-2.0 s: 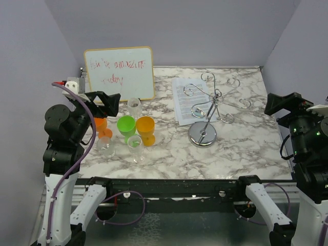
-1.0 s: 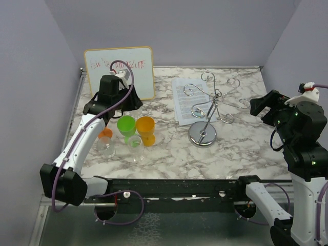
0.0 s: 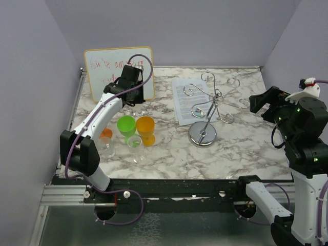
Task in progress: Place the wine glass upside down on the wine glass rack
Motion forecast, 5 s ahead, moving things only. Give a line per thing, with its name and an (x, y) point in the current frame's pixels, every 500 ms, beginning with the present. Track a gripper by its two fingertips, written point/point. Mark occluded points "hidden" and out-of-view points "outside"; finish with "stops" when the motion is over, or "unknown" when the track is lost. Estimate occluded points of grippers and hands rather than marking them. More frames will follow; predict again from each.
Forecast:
clear wine glass: (135, 109) (144, 88) (154, 63) (161, 48) (165, 47) (169, 48) (169, 47) (192, 68) (224, 112) (225, 135) (232, 138)
robot's left gripper: (143, 100)/(143, 100) (141, 78)/(141, 78) (145, 57)/(145, 57) (154, 49)/(154, 49) (157, 52)/(157, 52) (156, 53)/(156, 53) (156, 55)/(156, 55) (148, 73)/(154, 79) (142, 74)/(155, 79) (158, 86)/(171, 87) (165, 90)/(177, 89)
robot's right gripper: (251, 96)/(270, 104) (236, 81)/(251, 86) (222, 56)/(227, 63) (176, 51)/(181, 59) (177, 39)/(178, 45) (173, 41)/(173, 45) (171, 39)/(171, 39) (191, 55)/(191, 55) (222, 97)/(222, 96) (222, 126)/(223, 125) (230, 127)/(231, 127)

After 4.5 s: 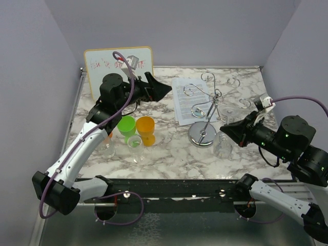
clear wine glass: (224, 135) (231, 138) (229, 135) (224, 131) (220, 132) (215, 133) (214, 135) (214, 134) (211, 132) (211, 134) (213, 134)
robot's left gripper: (158, 86)/(171, 87) (165, 90)/(177, 89) (167, 89)/(178, 89) (168, 90)/(179, 89) (169, 90)/(179, 89) stops
robot's right gripper: (222, 126)/(222, 125) (230, 127)/(231, 127) (231, 123)/(231, 123) (226, 123)/(226, 123) (221, 122)/(221, 122) (216, 123)/(217, 123) (216, 126)/(217, 126) (221, 124)/(222, 123) (209, 123)/(210, 123) (209, 128)/(209, 127) (217, 127)/(218, 126)

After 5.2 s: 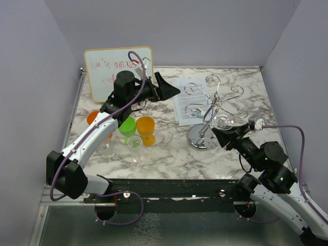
yellow wine glass: (146, 130) (146, 130) (146, 130) (146, 130) (146, 130) (146, 110) (145, 79) (148, 58) (160, 55) (167, 57) (167, 62)
robot's left gripper: (170, 92)/(180, 91) (157, 91)/(171, 91) (140, 99)/(155, 99) (150, 116)/(159, 116) (156, 125)/(162, 125) (159, 119)/(159, 119) (149, 82)/(149, 82) (151, 57)/(151, 57) (156, 59)/(156, 59) (162, 60)/(162, 60) (139, 64)/(151, 66)
robot's right gripper: (213, 127)/(218, 124) (217, 130)/(227, 124) (240, 131)/(252, 125) (239, 95)/(249, 94) (226, 88)/(237, 88) (217, 85)/(228, 86) (205, 76)/(213, 78) (180, 59)/(183, 65) (176, 49)/(175, 54) (176, 46)/(176, 46) (179, 50)/(179, 50)

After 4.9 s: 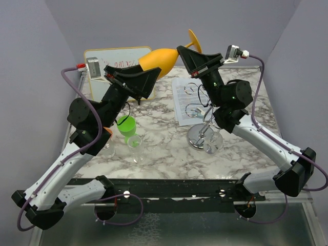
yellow wine glass: (168, 58) (167, 68) (168, 71) (167, 74) (168, 71) (161, 61) (174, 65) (188, 75) (196, 85) (202, 86) (206, 86)
robot's left gripper: (149, 62)/(159, 66) (122, 70)/(135, 70) (153, 67)/(162, 68) (165, 66)/(169, 65) (168, 65)/(168, 65) (161, 57)/(161, 57) (180, 59)/(180, 59) (194, 68)/(194, 68) (200, 76)/(200, 76) (206, 75)/(206, 75) (210, 76)/(210, 76)
robot's right gripper: (179, 47)/(179, 47) (171, 59)/(172, 59) (168, 64)/(169, 63) (164, 70)/(165, 69) (163, 78)/(171, 63) (175, 85)/(185, 68) (196, 96)/(206, 79) (212, 99)/(221, 84) (211, 100)/(221, 86) (212, 98)/(222, 85) (213, 98)/(223, 85)

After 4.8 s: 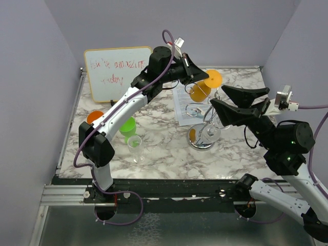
green wine glass: (127, 129) (127, 129) (127, 129) (127, 129) (127, 129) (127, 129) (127, 129) (128, 129) (129, 129) (130, 126) (132, 109)
robot's left gripper: (208, 75)/(208, 75) (211, 75)/(211, 75) (211, 72)/(211, 72) (209, 70)/(209, 70) (204, 71)/(204, 71) (199, 74)/(202, 72) (172, 71)/(186, 67) (134, 98)/(150, 98) (131, 122)/(141, 122) (138, 123)/(138, 123) (142, 104)/(142, 104)
robot's right gripper: (212, 98)/(222, 85) (213, 98)/(223, 86) (214, 99)/(224, 86) (214, 99)/(223, 86) (216, 99)/(225, 87) (215, 100)/(224, 88) (211, 96)/(221, 87) (191, 89)/(201, 83) (177, 91)/(186, 86) (175, 90)/(184, 85) (184, 93)/(194, 86)

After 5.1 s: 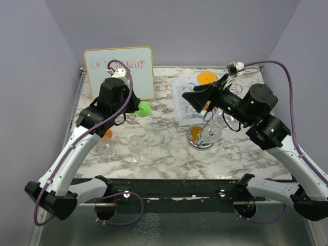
green wine glass: (130, 105) (126, 87) (138, 55) (156, 53) (159, 51) (159, 50) (161, 56) (166, 64) (162, 72) (159, 78) (159, 80)
robot's left gripper: (139, 101)/(139, 101) (126, 82)/(126, 82) (133, 57)/(133, 57) (149, 56)/(149, 56) (150, 55)/(150, 55) (151, 55)/(151, 55) (148, 65)/(153, 69) (128, 76)/(139, 76) (129, 72)/(138, 71) (152, 68)/(158, 65) (156, 67)/(157, 67)
robot's right gripper: (184, 94)/(193, 88) (190, 88)/(198, 86) (174, 77)/(178, 77) (178, 51)/(177, 55) (175, 40)/(174, 43) (168, 39)/(167, 40) (167, 46)/(168, 46) (179, 53)/(179, 53) (167, 66)/(168, 65) (159, 72)/(160, 72) (157, 77)/(157, 76)

